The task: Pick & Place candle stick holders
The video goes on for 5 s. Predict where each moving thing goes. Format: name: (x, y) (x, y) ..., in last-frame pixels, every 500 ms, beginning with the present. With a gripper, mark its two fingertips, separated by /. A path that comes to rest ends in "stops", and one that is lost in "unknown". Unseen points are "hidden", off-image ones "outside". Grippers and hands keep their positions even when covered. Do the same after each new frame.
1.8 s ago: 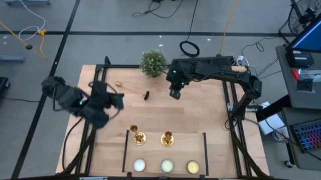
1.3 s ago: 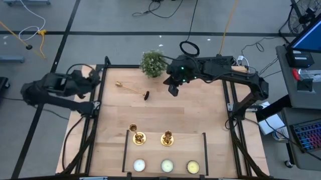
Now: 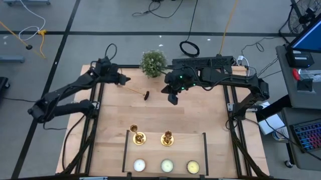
tall gold candlestick holder: (133, 90) (133, 90) (133, 90) (133, 90) (133, 90) (132, 90) (131, 91) (129, 87) (127, 79) (132, 80) (140, 91)
robot's left gripper: (131, 79)/(131, 79) (125, 85)/(125, 85) (123, 89)/(124, 88) (125, 90)/(129, 85) (124, 92)/(129, 87) (126, 90)/(130, 86) (128, 88)/(128, 88) (126, 82)/(126, 82) (121, 73)/(121, 73) (130, 74)/(130, 74) (134, 81)/(134, 81)
robot's right gripper: (161, 91)/(161, 91) (160, 90)/(160, 90) (159, 91)/(159, 91) (159, 95)/(159, 95) (160, 95)/(160, 95) (160, 95)/(160, 95) (160, 95)/(160, 95) (160, 95)/(160, 95) (158, 95)/(158, 95) (157, 97)/(157, 97) (156, 92)/(156, 89)

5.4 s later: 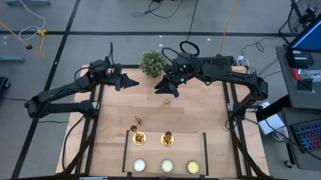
tall gold candlestick holder: (152, 111) (156, 116) (160, 120) (165, 124) (171, 126) (175, 128) (176, 128) (174, 128) stops
robot's left gripper: (139, 84)/(139, 84) (139, 93)/(139, 93) (144, 103)/(144, 103) (142, 98)/(142, 98) (141, 94)/(141, 94) (140, 92)/(140, 92) (140, 92)/(140, 92) (138, 93)/(138, 94) (133, 101)/(133, 101) stops
robot's right gripper: (155, 92)/(155, 88) (155, 94)/(155, 90) (154, 90)/(155, 87) (176, 114)/(176, 114) (177, 123)/(177, 123) (184, 121)/(184, 121) (184, 124)/(184, 124) (176, 119)/(176, 119) stops

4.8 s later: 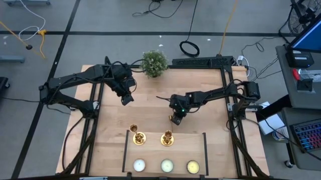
tall gold candlestick holder: (172, 129) (172, 129) (172, 128) (173, 128) (174, 128) (175, 127) (178, 127) (180, 127) (183, 127) stops
robot's left gripper: (133, 100)/(133, 100) (138, 109)/(138, 109) (143, 113)/(143, 113) (143, 113)/(143, 113) (140, 114)/(140, 114) (140, 114)/(140, 115) (139, 113)/(139, 114) (136, 115)/(136, 115) stops
robot's right gripper: (174, 119)/(174, 119) (174, 119)/(174, 119) (174, 119)/(174, 119) (172, 113)/(172, 113) (175, 113)/(175, 113) (177, 120)/(177, 120) (175, 122)/(181, 121) (177, 124)/(183, 123) (180, 126)/(185, 125) (181, 127)/(184, 126) (182, 127)/(182, 126)

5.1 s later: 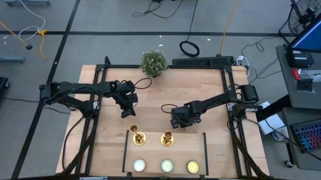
tall gold candlestick holder: (185, 127) (183, 125) (181, 119) (180, 110) (173, 99) (164, 88) (157, 83) stops
robot's left gripper: (135, 115)/(135, 115) (135, 115)/(135, 115) (135, 115)/(135, 116) (135, 115)/(135, 115) (137, 111)/(137, 111) (142, 101)/(142, 102) (143, 87)/(143, 88) (148, 87)/(147, 89) (155, 93)/(153, 95) (154, 94)/(152, 96) (146, 92)/(145, 95)
robot's right gripper: (182, 126)/(182, 126) (179, 120)/(180, 120) (177, 107)/(178, 107) (177, 98)/(177, 98) (170, 88)/(170, 88) (161, 77)/(161, 77) (155, 72)/(155, 72) (152, 76)/(152, 76) (151, 75)/(151, 75) (151, 76)/(151, 76) (155, 72)/(155, 72)

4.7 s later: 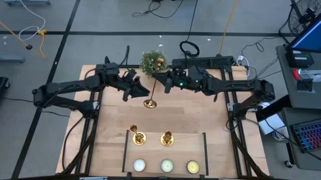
tall gold candlestick holder: (154, 84) (156, 84) (156, 84) (156, 84) (157, 84) (157, 83) (157, 82) (158, 83) (157, 78) (159, 74) (164, 75)
robot's left gripper: (150, 93)/(149, 95) (148, 94)/(147, 96) (153, 96)/(151, 98) (156, 97)/(154, 99) (156, 96)/(155, 97) (156, 96)/(156, 96) (157, 96)/(157, 96) (158, 93)/(158, 94) (159, 94)/(159, 94) (156, 81)/(156, 81) (160, 85)/(160, 85)
robot's right gripper: (153, 74)/(153, 74) (155, 73)/(155, 73) (154, 75)/(154, 75) (154, 76)/(154, 76) (154, 75)/(154, 75) (154, 75)/(154, 75) (154, 76)/(154, 75) (153, 77)/(153, 75) (154, 78)/(154, 75) (162, 78)/(161, 71) (165, 78)/(164, 71)

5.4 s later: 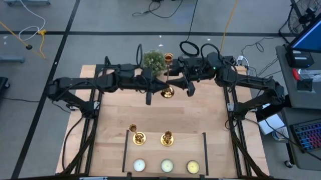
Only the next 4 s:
tall gold candlestick holder: (168, 76) (168, 75) (168, 75) (168, 75) (168, 75) (173, 84) (182, 96) (192, 116) (200, 133)
robot's left gripper: (169, 85)/(169, 86) (169, 84)/(169, 84) (169, 85)/(169, 85) (169, 85)/(169, 85) (163, 89)/(163, 90) (136, 75)/(137, 76) (129, 81)/(130, 82) (133, 89)/(134, 91) (128, 88)/(129, 89)
robot's right gripper: (166, 81)/(164, 74) (167, 80)/(165, 74) (166, 80)/(165, 77) (165, 79)/(165, 79) (165, 79)/(165, 79) (170, 85)/(170, 85) (179, 97)/(179, 96) (188, 115)/(188, 115) (199, 137)/(199, 136)

